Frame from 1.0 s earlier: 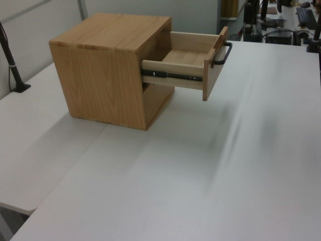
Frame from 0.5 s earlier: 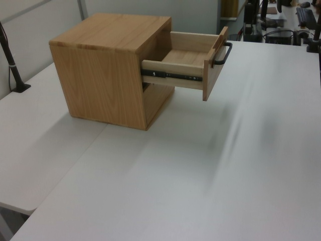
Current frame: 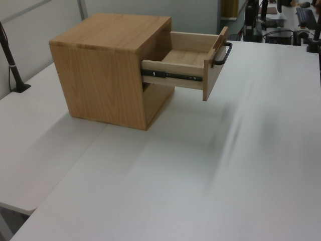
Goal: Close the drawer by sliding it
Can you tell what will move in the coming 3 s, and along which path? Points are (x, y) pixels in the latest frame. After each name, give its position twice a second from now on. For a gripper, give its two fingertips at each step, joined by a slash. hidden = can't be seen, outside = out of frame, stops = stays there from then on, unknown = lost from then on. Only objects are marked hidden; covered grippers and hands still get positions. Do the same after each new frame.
wooden drawer with black handle: (185, 63) (185, 63) (181, 63) (158, 60) (134, 58) (125, 57) (125, 57)
gripper: (253, 28)/(249, 35) (251, 49)/(251, 51) (229, 60)/(229, 61) (203, 58)/(203, 58) (175, 56)/(174, 57) (165, 55)/(165, 55) (193, 46)/(191, 49)

